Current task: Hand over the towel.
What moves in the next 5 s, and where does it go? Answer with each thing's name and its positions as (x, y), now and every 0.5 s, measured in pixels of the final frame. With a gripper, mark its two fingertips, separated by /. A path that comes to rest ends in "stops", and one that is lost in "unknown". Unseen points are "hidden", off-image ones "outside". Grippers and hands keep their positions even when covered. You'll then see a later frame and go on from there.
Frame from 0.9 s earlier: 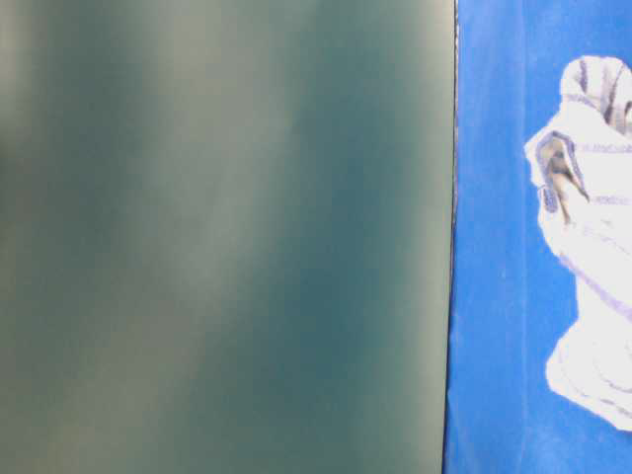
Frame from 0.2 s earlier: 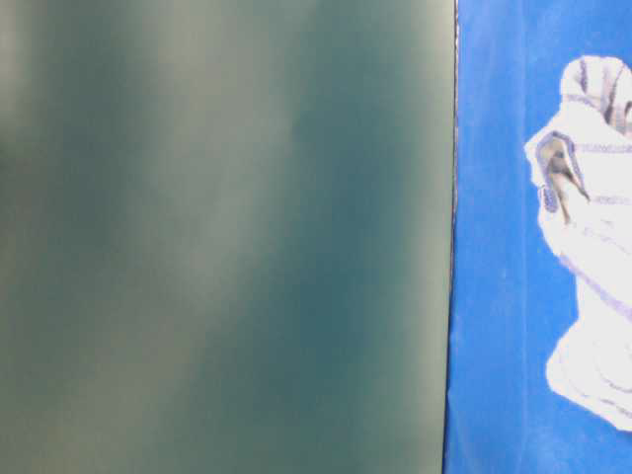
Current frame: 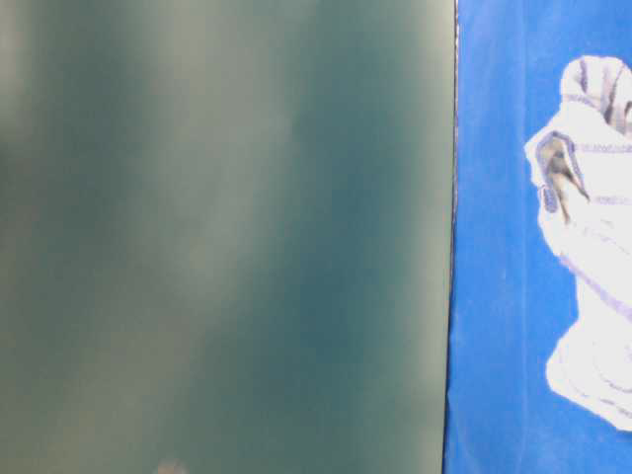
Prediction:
white towel with blue stripes: (595, 240) (595, 240) (594, 232) (466, 239) (336, 246) (230, 252) (240, 262) (281, 314) (275, 325) (267, 310) (244, 252)
left gripper: (168, 464)/(178, 468) (549, 319)/(507, 313) (630, 321)/(626, 296) (451, 321)/(442, 306) (268, 321)/(254, 316) (117, 321)/(99, 324) (117, 321)/(99, 324) (118, 324)/(101, 326) (121, 327)/(101, 331) (134, 345)/(103, 354) (124, 389)/(103, 400)
right gripper: outside outside outside outside outside outside (145, 113)/(168, 106) (176, 296)/(206, 283) (199, 324)/(209, 313) (191, 288)/(202, 281) (162, 216)/(174, 212)

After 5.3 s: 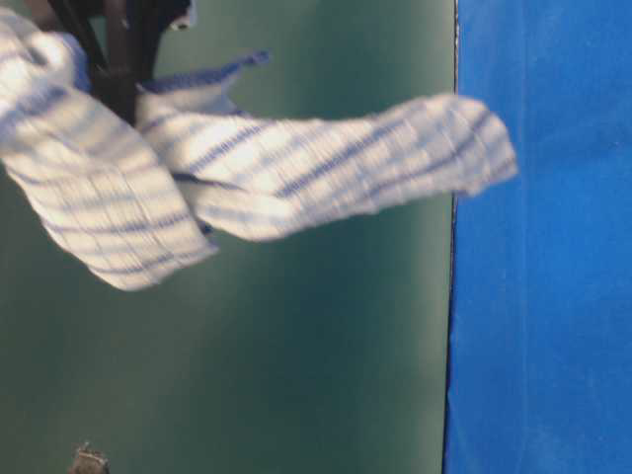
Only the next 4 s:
white towel with blue stripes: (212, 163) (381, 221) (549, 279) (588, 292) stops
right gripper: (118, 124)/(130, 120) (337, 183)/(345, 177) (555, 242)/(560, 234) (607, 254)/(611, 245) (396, 225)/(406, 213) (176, 113)/(204, 120) (121, 55)/(155, 71) outside outside

